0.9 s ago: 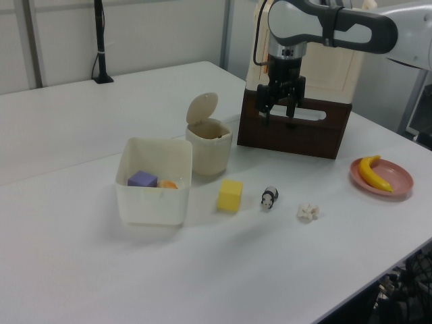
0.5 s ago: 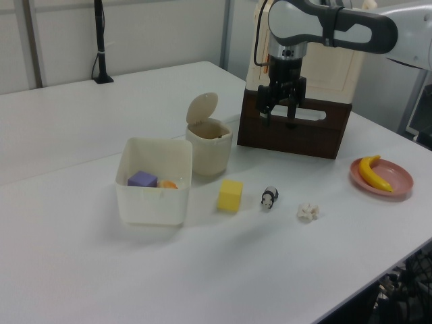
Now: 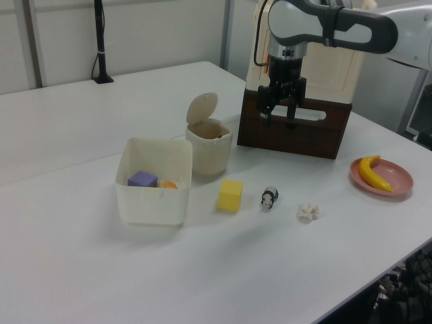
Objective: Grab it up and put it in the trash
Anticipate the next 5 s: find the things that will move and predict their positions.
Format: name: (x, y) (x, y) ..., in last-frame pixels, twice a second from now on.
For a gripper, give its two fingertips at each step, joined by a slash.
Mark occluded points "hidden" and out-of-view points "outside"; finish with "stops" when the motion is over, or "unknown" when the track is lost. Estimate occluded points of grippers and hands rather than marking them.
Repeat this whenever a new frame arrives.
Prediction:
crumpled white paper ball: (308, 212) (308, 212) (308, 212) (308, 212) (308, 212) (308, 212) (308, 212) (307, 212) (296, 189) (271, 146) (238, 125)
gripper: (290, 118)/(267, 126) (280, 126)/(276, 127) (278, 127)/(278, 127) (277, 131)/(276, 131) (276, 152)/(275, 153) (297, 175)/(289, 186) (308, 194)/(303, 209) (312, 204)/(309, 214) (308, 197)/(308, 198) (276, 141)/(275, 141) (241, 123)/(241, 123)

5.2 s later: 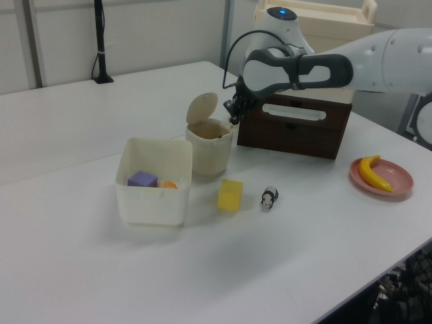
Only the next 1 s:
gripper: (234, 122)/(234, 122) (231, 116)/(214, 120) (261, 116)/(235, 122)

